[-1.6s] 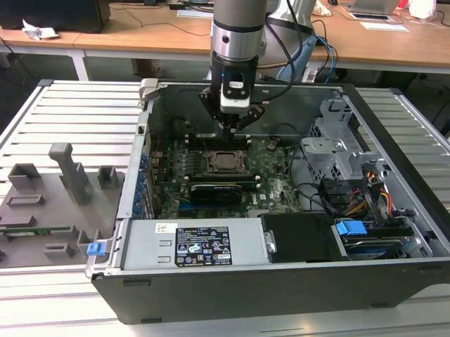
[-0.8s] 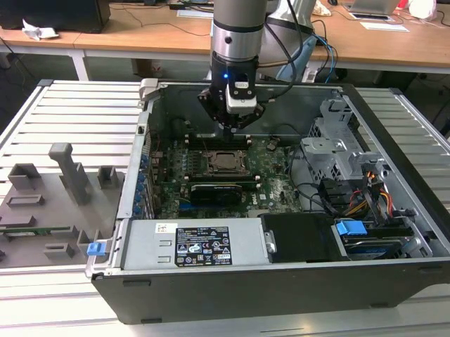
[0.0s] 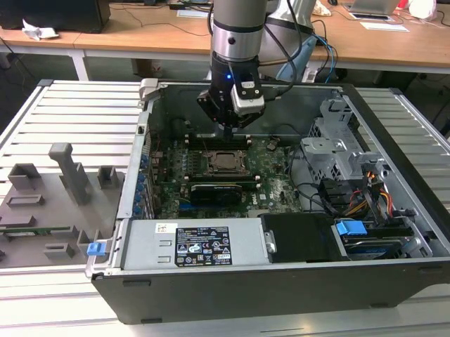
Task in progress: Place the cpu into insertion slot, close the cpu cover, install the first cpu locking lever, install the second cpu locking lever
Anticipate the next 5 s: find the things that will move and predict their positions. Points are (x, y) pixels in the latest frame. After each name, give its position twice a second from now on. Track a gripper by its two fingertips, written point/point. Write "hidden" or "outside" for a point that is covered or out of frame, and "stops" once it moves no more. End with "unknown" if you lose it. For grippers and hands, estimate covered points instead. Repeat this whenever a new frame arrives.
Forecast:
gripper: (228, 141)/(228, 140) (228, 140)/(228, 140) (228, 140)/(228, 140) (228, 140)/(228, 140) (223, 140)/(223, 140) (205, 140)/(204, 140) (194, 139)/(194, 139) (193, 136)/(193, 136) (194, 135)/(193, 135) (197, 135)/(196, 135) (205, 135)/(205, 135)

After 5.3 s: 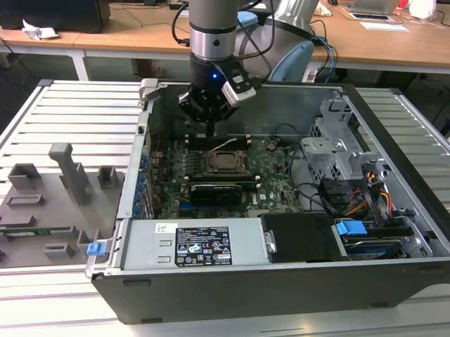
gripper: (210, 136)/(210, 136) (215, 138)/(215, 138) (217, 136)/(217, 136) (218, 138)/(218, 138) (220, 140)/(220, 140) (222, 142)/(222, 142) (224, 143)/(224, 143) (226, 143)/(226, 143) (228, 143)/(228, 143) (231, 144)/(230, 144) (232, 146)/(231, 146)

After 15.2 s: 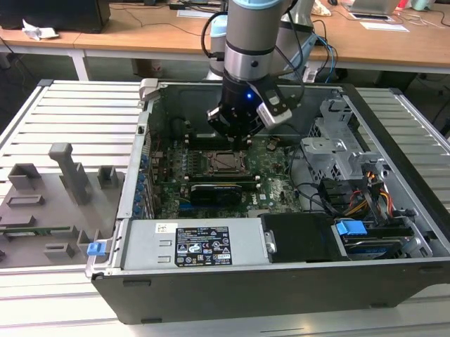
gripper: (236, 150)/(236, 150) (237, 154)/(236, 154) (237, 159)/(237, 159) (237, 164)/(236, 164) (234, 165)/(234, 165) (229, 166)/(228, 166) (220, 167)/(220, 167) (217, 169)/(217, 169) (215, 169)/(215, 169) (213, 170)/(212, 170) (210, 172)/(210, 172)

